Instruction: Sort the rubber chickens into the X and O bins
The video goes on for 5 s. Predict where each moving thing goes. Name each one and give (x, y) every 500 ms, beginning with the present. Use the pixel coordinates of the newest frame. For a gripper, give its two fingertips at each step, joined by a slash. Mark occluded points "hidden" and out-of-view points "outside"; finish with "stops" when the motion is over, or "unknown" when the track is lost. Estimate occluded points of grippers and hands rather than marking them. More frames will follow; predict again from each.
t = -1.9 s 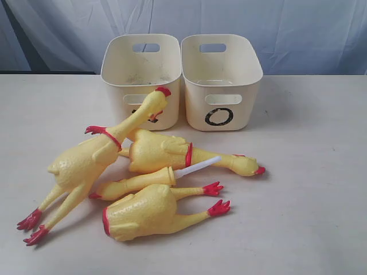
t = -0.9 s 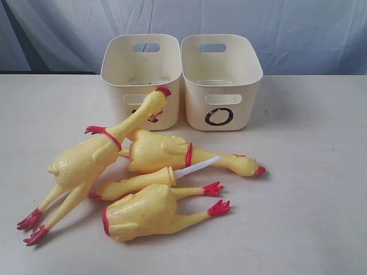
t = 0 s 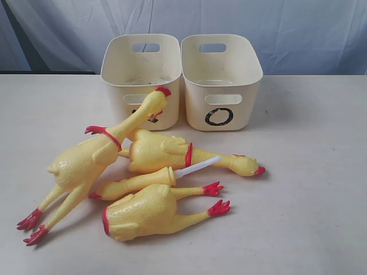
robot's left gripper: outside outside outside outside outside outside (13, 128)/(13, 128) (67, 165)/(67, 166) (110, 198)/(110, 198) (124, 188)/(130, 217) (133, 181)/(140, 223)

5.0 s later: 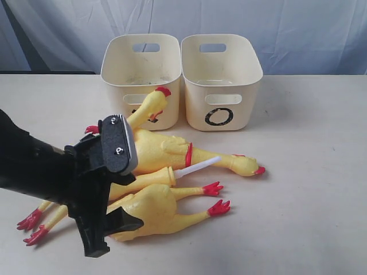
headless rubber chicken body: (157, 211) (157, 211) (157, 211) (159, 214) (168, 246) (179, 133) (155, 38) (145, 26) (141, 30) (141, 40) (141, 54)
robot's left gripper: (133, 181)/(140, 224) (133, 198)/(139, 239) (137, 201)/(142, 240) (139, 208)/(143, 235) (142, 251)/outside (159, 127)/(168, 147) (126, 38)/(145, 52) (134, 31)/(151, 42) (115, 32)/(132, 37) (126, 49)/(141, 55) (127, 54)/(141, 60)

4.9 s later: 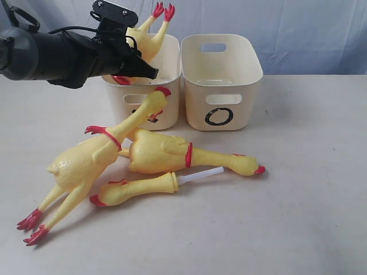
headless rubber chicken body: (143, 49) (136, 74) (138, 93) stops
robot's left gripper: (127, 54)/(141, 60) (124, 53)/(144, 61) (113, 48)/(142, 58) (109, 1)/(138, 9) outside (114, 86)/(114, 86) (142, 166)/(149, 187) (133, 190)/(137, 213) (133, 189)/(138, 220) (135, 180)/(141, 211) (136, 187)/(141, 217)

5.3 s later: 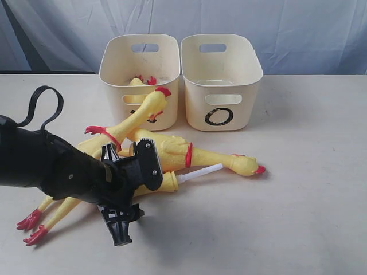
robot's left gripper: (136, 186)/(141, 216) (128, 183)/(133, 213) (128, 187)/(136, 216) (140, 197)/(147, 230) (127, 177)/(132, 208) (123, 178)/(129, 209) (126, 180)/(132, 210) (127, 178)/(133, 208) (127, 178)/(134, 208) (128, 182)/(134, 211) (129, 191)/(132, 204)

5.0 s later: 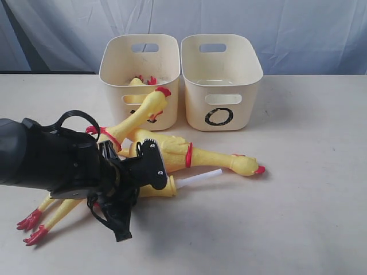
rubber chicken head and neck with white tube: (148, 190) (150, 201) (152, 211) (124, 102) (108, 17) (135, 34) (136, 63) (136, 70) stops
robot's left gripper: (129, 191)/(131, 204) (117, 188)/(121, 199) (129, 218)/(133, 228) (145, 124)/(153, 130) (102, 19)/(112, 20) (132, 53)/(139, 54) (118, 58)/(141, 60) (114, 49)/(141, 52) (107, 54)/(114, 55) (80, 79)/(80, 79) (54, 120)/(55, 120)

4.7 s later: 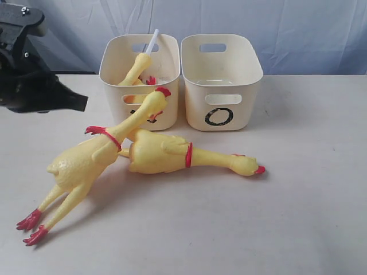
robot's left gripper: (68, 98)/(68, 98) (49, 122)/(49, 122) (17, 112)/(17, 112) outside outside outside stops
robot's right gripper: outside outside outside outside outside outside (318, 120)/(318, 120) (242, 123)/(242, 123) (165, 124)/(165, 124) (152, 107)/(152, 107) (132, 116)/(147, 125)

